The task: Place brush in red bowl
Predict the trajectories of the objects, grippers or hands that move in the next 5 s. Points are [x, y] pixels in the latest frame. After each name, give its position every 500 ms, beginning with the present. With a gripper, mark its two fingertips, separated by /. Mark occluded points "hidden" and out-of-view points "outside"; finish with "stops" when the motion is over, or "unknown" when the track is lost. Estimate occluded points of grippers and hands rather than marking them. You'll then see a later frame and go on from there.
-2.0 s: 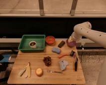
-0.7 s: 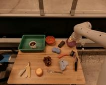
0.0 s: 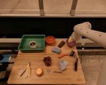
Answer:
black-handled dish brush: [75, 60] [75, 60] [75, 60] [75, 60] [75, 60] [75, 60] [75, 60] [75, 60] [75, 60] [74, 59] [74, 55]
robot's right gripper: [69, 41]/[78, 42] [70, 43]/[78, 43] [72, 47]/[81, 46] [73, 50]/[81, 50] [72, 50]/[80, 50] [72, 54]/[80, 53] [72, 56]/[80, 56] [73, 57]/[80, 58] [74, 58]/[79, 59] [76, 58]/[76, 59] [76, 56]/[76, 56]

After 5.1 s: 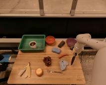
black-handled dish brush: [74, 54] [72, 49] [69, 47] [66, 46] [64, 44] [61, 42] [57, 41] [54, 42] [53, 42] [53, 41] [53, 39]
robot's right gripper: [76, 54]/[76, 54] [74, 48]/[75, 48] [68, 44]/[69, 44] [66, 43]/[67, 43] [66, 43]/[67, 42] [63, 40]/[64, 40] [59, 40]/[60, 40] [56, 41]/[56, 40] [54, 40]/[54, 40] [54, 40]/[55, 40] [55, 38]/[55, 38]

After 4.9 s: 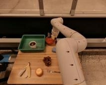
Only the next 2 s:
black-handled dish brush: [53, 39] [53, 40] [54, 42] [54, 44] [57, 45]
red bowl: [50, 40] [50, 40] [50, 40] [51, 41] [53, 42]
robot's right gripper: [55, 38]/[55, 38] [53, 40]/[55, 38] [52, 43]/[57, 39] [50, 43]/[56, 38] [50, 40]/[56, 35]

